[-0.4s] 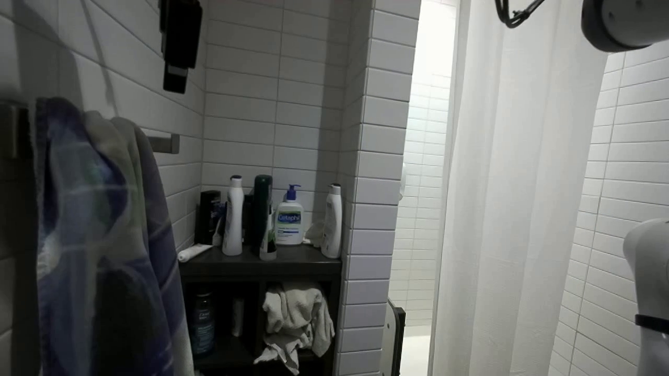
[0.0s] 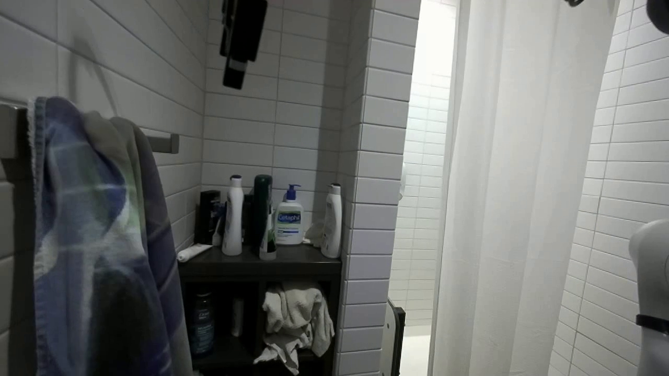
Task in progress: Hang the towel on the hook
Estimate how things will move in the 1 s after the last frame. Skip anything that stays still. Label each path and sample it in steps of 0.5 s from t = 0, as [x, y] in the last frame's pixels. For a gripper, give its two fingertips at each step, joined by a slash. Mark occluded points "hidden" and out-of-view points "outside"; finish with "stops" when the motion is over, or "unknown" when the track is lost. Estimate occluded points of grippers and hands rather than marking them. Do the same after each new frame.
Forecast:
gripper: [225, 59]/[230, 87] [298, 90]/[304, 113] [350, 130]/[357, 151]

